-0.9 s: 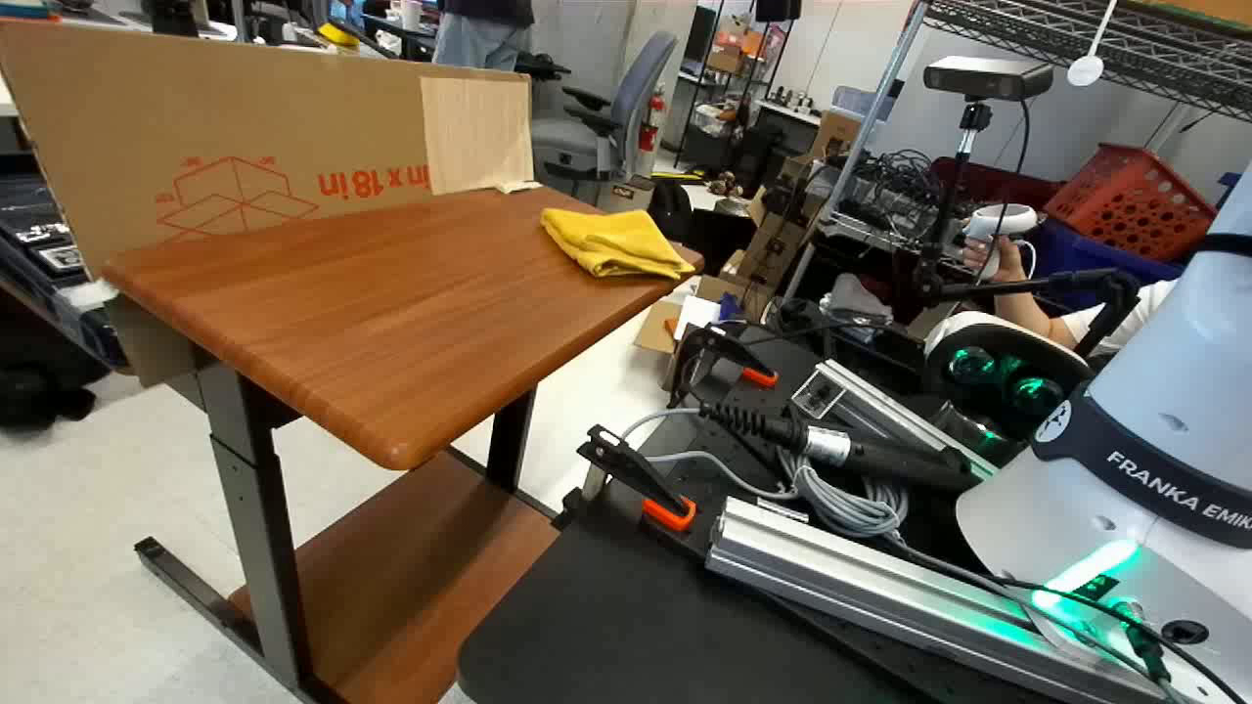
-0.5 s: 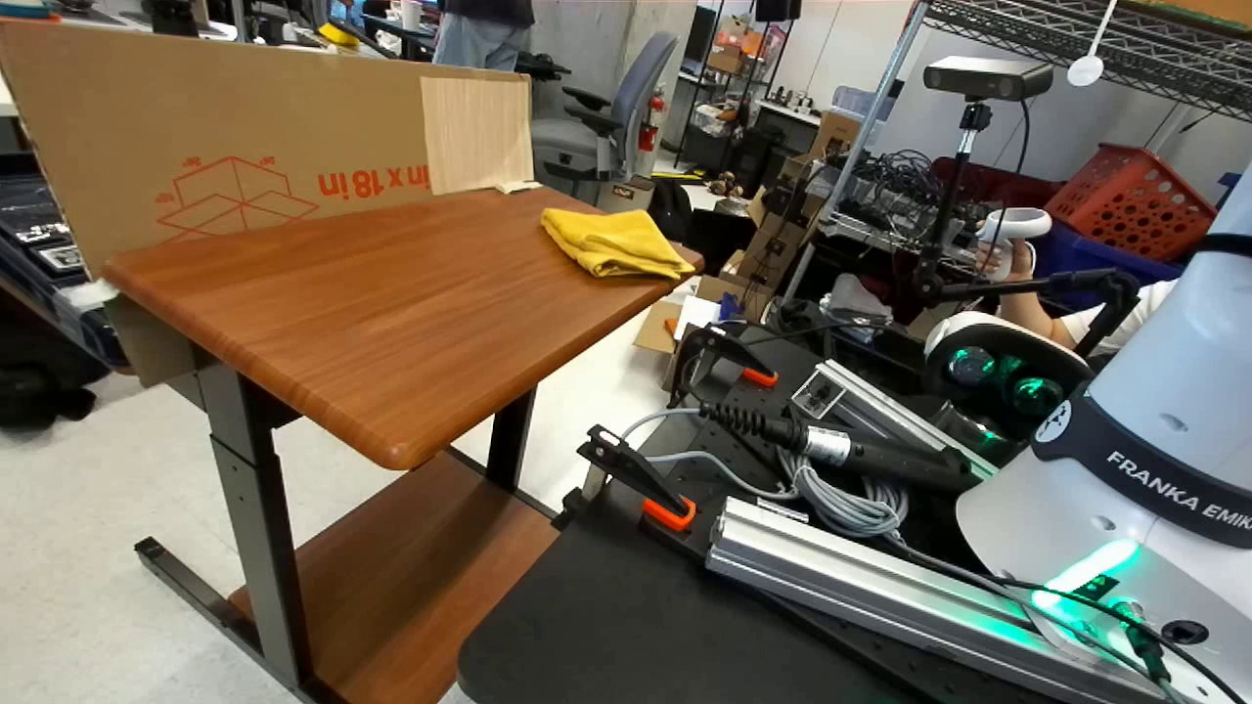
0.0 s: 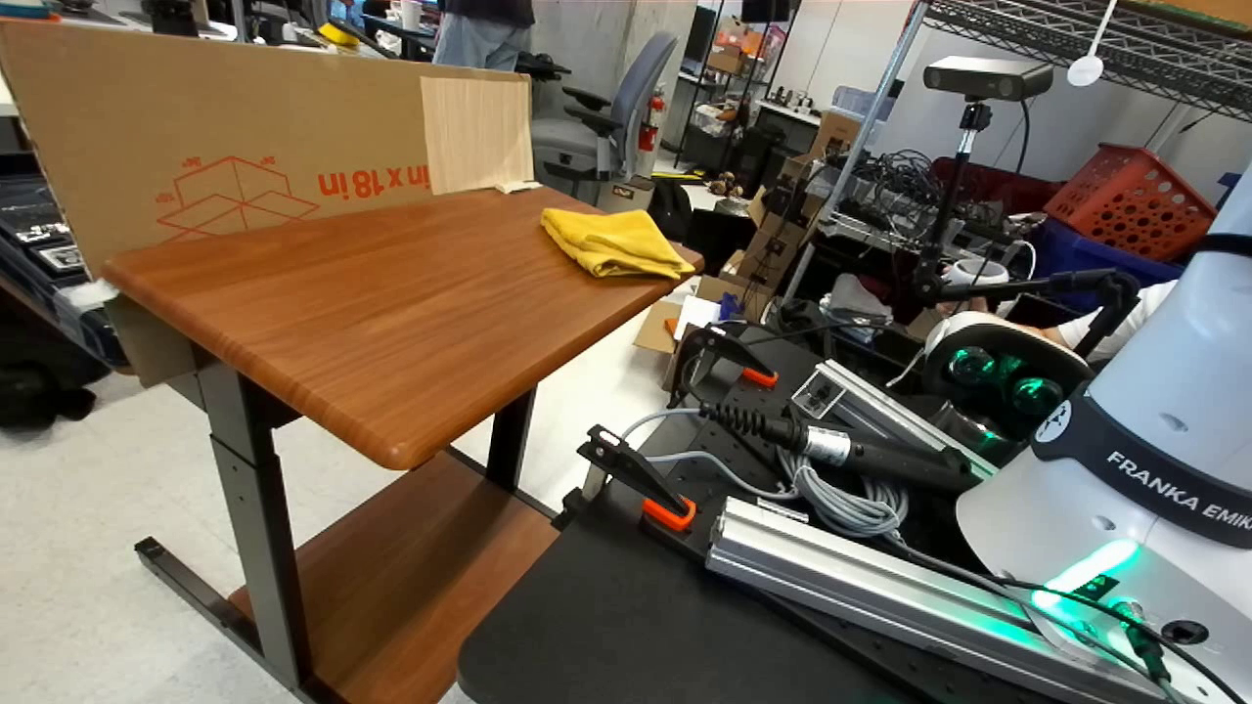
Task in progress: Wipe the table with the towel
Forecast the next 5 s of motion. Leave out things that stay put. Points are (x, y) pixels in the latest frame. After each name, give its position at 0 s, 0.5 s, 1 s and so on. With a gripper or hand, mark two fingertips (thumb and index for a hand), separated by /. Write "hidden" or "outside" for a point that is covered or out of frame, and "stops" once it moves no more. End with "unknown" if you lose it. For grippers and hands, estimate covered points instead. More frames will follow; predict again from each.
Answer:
yellow towel: (616, 242) (616, 242) (616, 242) (616, 242) (617, 242) (622, 242) (592, 232) (560, 221) (534, 221) (526, 249) (518, 277)
white VR controller: (968, 284) (930, 339) hidden hidden hidden hidden hidden hidden hidden hidden hidden
gripper: (776, 23)/(759, 25) (709, 118)/(667, 112) (691, 170)/(644, 159) (659, 170)/(605, 154) (641, 235)/(585, 224) (649, 270)/(594, 262) (618, 234)/(566, 219) (591, 231)/(540, 215) (544, 245)/(483, 230) (532, 293)/(462, 287) (556, 316)/(497, 328)

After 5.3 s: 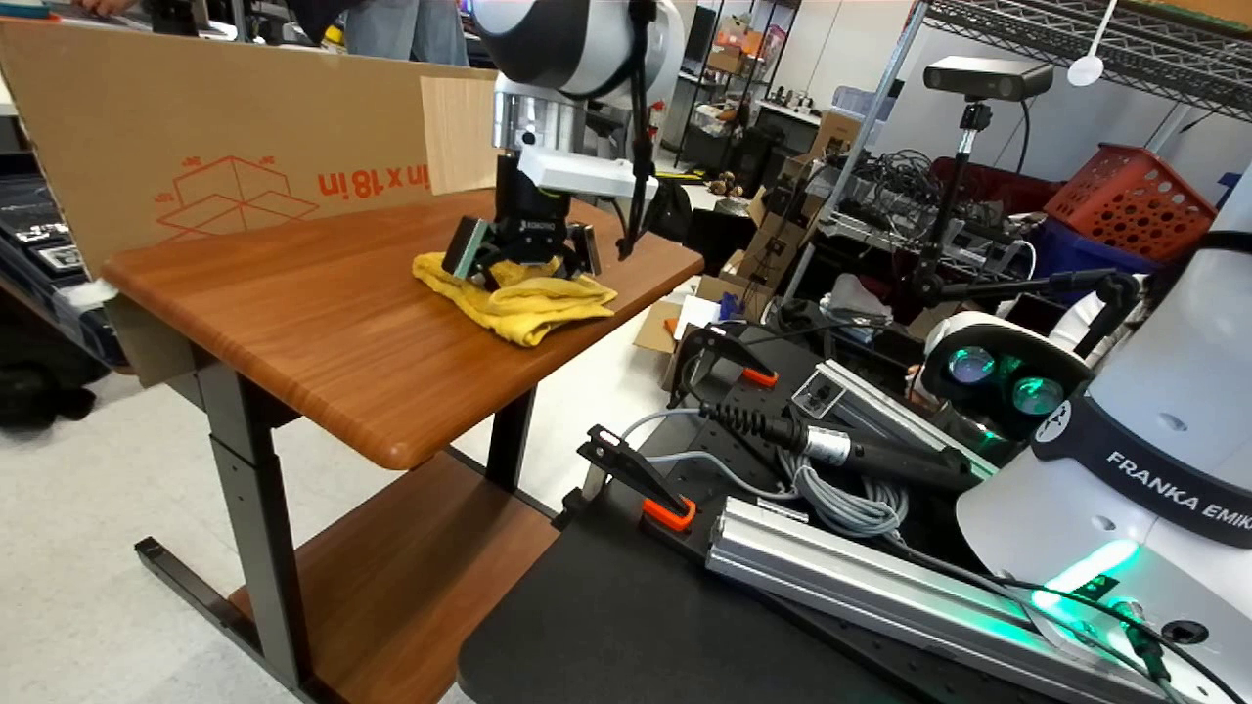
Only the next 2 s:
yellow towel: (513, 295) (454, 297) (383, 285) (403, 248) (495, 222)
white VR controller: hidden (888, 346) (878, 337) (899, 339) (940, 298)
human hand: outside (900, 348)/(867, 360) (880, 345)/(850, 348) (899, 348)/(874, 349) (945, 309)/(918, 309)
gripper: (556, 311)/(490, 318) (513, 316)/(431, 315) (432, 300)/(331, 286) (433, 244)/(349, 222) (540, 235)/(480, 215)

